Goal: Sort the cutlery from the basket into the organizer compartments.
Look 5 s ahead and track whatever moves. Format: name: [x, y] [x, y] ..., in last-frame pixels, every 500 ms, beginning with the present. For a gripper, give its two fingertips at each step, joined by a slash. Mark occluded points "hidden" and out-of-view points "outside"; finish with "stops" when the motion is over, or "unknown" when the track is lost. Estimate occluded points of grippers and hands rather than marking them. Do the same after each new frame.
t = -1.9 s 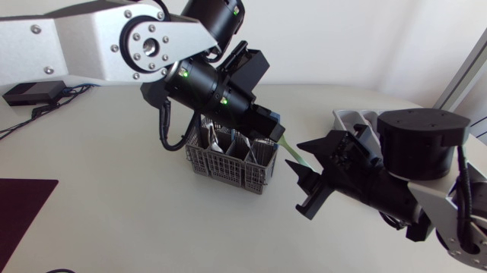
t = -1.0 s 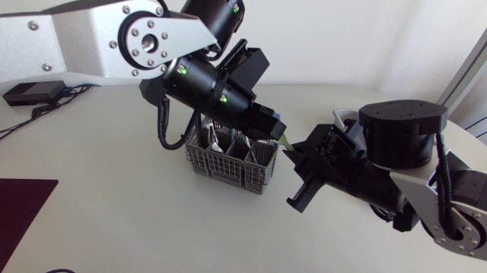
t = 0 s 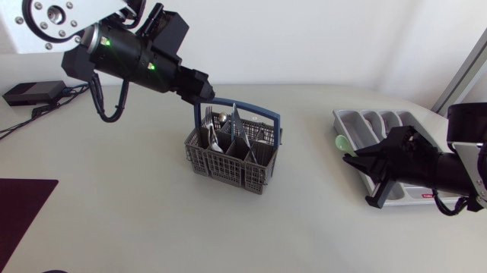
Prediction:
green plastic spoon: [355, 155] [390, 169] [426, 183] [429, 189] [430, 193] [430, 193] [430, 193] [430, 193] [430, 193] hidden hidden
large metal spoon: [221, 152] [221, 152] [221, 152] [221, 152] [221, 152] [221, 152] [221, 152] [221, 152] [221, 152] [222, 151] [222, 138]
robot's left gripper: [198, 96]/[214, 103] [189, 102]/[205, 110] [181, 107]/[198, 116] [181, 114]/[198, 124] [185, 124]/[201, 135] [195, 133]/[212, 144] [195, 126]/[212, 136] [202, 129]/[214, 136] [206, 136]/[212, 141] [210, 138]/[211, 139] [209, 127]/[209, 127]
robot's right gripper: [343, 159]/[344, 158] [378, 172]/[378, 170] [413, 188]/[413, 186] [424, 194]/[424, 191] [433, 187]/[437, 164] [416, 193]/[423, 167] [395, 198]/[404, 170] [370, 203]/[379, 173] [365, 206]/[374, 176] [362, 207]/[371, 177] [357, 207]/[366, 177]

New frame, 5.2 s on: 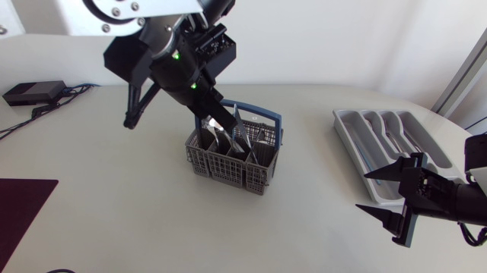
large metal spoon: [221, 130] [221, 116] [237, 124] [267, 144] [284, 157] [292, 158] [304, 156] [357, 145] [389, 142] [389, 129] [387, 127]
robot's left gripper: [208, 115]/[208, 115] [197, 94]/[197, 95] [204, 106]/[205, 106] [248, 132]/[249, 132] [263, 140]/[264, 140] [263, 141]/[263, 141] [238, 94]/[255, 96] [215, 116]/[232, 122] [223, 127]/[239, 135] [224, 130]/[240, 139] [226, 131]/[242, 141]
robot's right gripper: [354, 208]/[363, 177] [344, 201]/[355, 169] [324, 191]/[339, 157] [293, 185]/[309, 152] [275, 166]/[285, 148] [280, 159]/[281, 157] [293, 157]/[294, 156] [346, 143]/[347, 143] [383, 136]/[384, 136] [386, 124]/[387, 124] [375, 128]/[376, 128]

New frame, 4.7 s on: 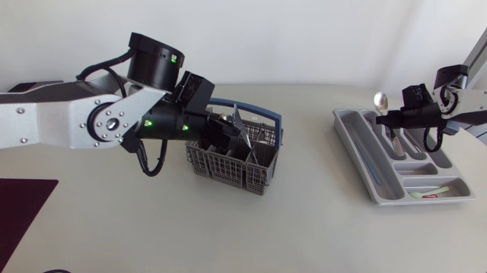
large metal spoon: [389, 124] [385, 130] [381, 135] [378, 136] [378, 136] [378, 136] hidden hidden hidden [378, 136] hidden
metal table knife: [246, 139] [246, 139] [246, 139] [246, 139] [246, 139] [245, 139] [243, 138] [238, 117] [237, 103] [243, 108] [249, 117]
blue straw: [233, 138] [233, 138] [233, 138] [233, 138] hidden hidden hidden [216, 138] stops
robot's left gripper: [224, 130]/[240, 139] [227, 131]/[243, 140] [232, 129]/[248, 138] [233, 131]/[249, 139] [239, 131]/[251, 138] [247, 134]/[249, 135] [247, 137]/[247, 138] [240, 111]/[240, 111] [238, 91]/[238, 91] [247, 102]/[247, 102] [252, 107]/[252, 107]
robot's right gripper: [381, 123]/[382, 123] [372, 135]/[373, 135] [369, 137]/[382, 138] [371, 131]/[394, 130] [365, 132]/[390, 129] [359, 132]/[385, 128] [344, 133]/[370, 124] [306, 144]/[328, 123] [273, 149]/[293, 121] [249, 146]/[268, 122] [244, 144]/[252, 133]

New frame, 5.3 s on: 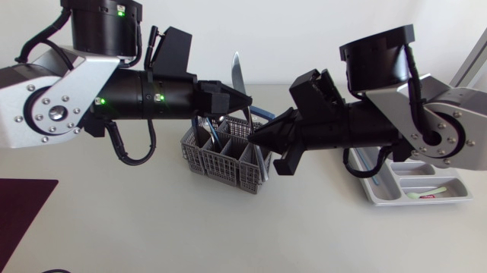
metal table knife: [250, 118] [250, 126] [283, 129] [347, 122] [400, 117] [421, 123] [421, 134] [416, 142] stops
robot's left gripper: [253, 108]/[253, 108] [242, 97]/[253, 98] [176, 44]/[191, 39] [148, 67]/[163, 67] [144, 91]/[161, 95] [144, 108]/[160, 113] [146, 120]/[162, 125] [160, 133]/[170, 137] [178, 142]/[179, 142] [190, 145]/[190, 145] [188, 152]/[188, 152]
robot's right gripper: [246, 140]/[248, 138] [246, 145]/[247, 144] [276, 150]/[276, 149] [356, 133]/[356, 133] [403, 127]/[403, 127] [420, 131]/[420, 131] [418, 138]/[423, 138] [391, 122]/[409, 117] [317, 134]/[319, 133] [283, 143]/[283, 143] [277, 136]/[277, 136]

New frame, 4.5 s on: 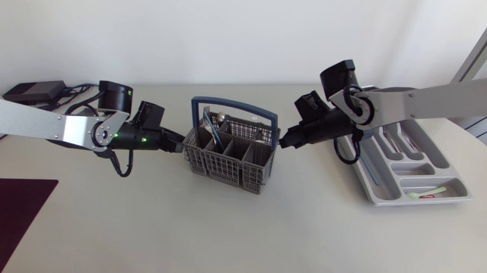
blue straw: [218, 138] [219, 141] [220, 144] [220, 146] [220, 146] [220, 146] [220, 146] hidden hidden hidden [255, 92]
metal fork: [212, 132] [214, 137] [215, 141] [215, 143] [215, 143] [215, 143] [215, 143] [216, 143] hidden hidden [216, 143]
robot's left gripper: [190, 145]/[190, 145] [188, 152]/[188, 152] [193, 164]/[193, 164] [178, 149]/[179, 150] [169, 143]/[171, 144] [168, 149]/[170, 151] stops
robot's right gripper: [283, 143]/[283, 143] [277, 136]/[277, 136] [281, 136]/[281, 136] [301, 129]/[301, 129] [271, 133]/[279, 127] [233, 154]/[242, 144] [215, 146]/[225, 134] [211, 139]/[221, 129] [211, 135]/[214, 133] [213, 130]/[213, 130] [221, 78]/[221, 78]

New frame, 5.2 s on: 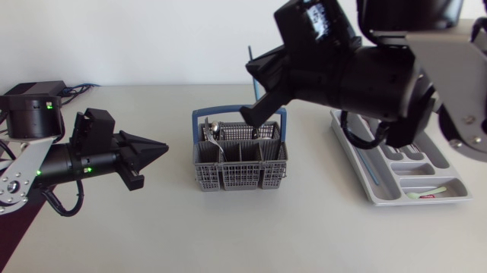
blue straw: [255, 92] [307, 117] [360, 142] [378, 156] [374, 161] [371, 167] stops
metal fork: [216, 143] [216, 143] [216, 143] [216, 143] [216, 143] [216, 143] [216, 142] [215, 142] [215, 142] [215, 140] [214, 125]
gray cutlery basket with blue handle: [240, 152] [240, 152] [240, 152] [240, 152] [240, 152] [240, 152] [239, 151] [238, 149] [236, 150] [231, 150] [229, 152]
robot's left gripper: [168, 152]/[170, 154] [179, 148]/[181, 150] [190, 144]/[192, 146] [195, 144]/[198, 146] [204, 143]/[210, 147] [202, 142]/[210, 145] [202, 140]/[212, 142] [208, 135]/[216, 137] [216, 132]/[217, 132] [218, 136]/[218, 136] [207, 148]/[207, 148]
robot's right gripper: [245, 68]/[246, 68] [343, 77]/[343, 77] [378, 121]/[378, 121] [366, 148]/[366, 148] [357, 151]/[371, 150] [354, 153]/[374, 151] [356, 152]/[376, 150] [355, 157]/[375, 154] [357, 155]/[377, 153] [360, 150]/[381, 147] [360, 153]/[382, 149]

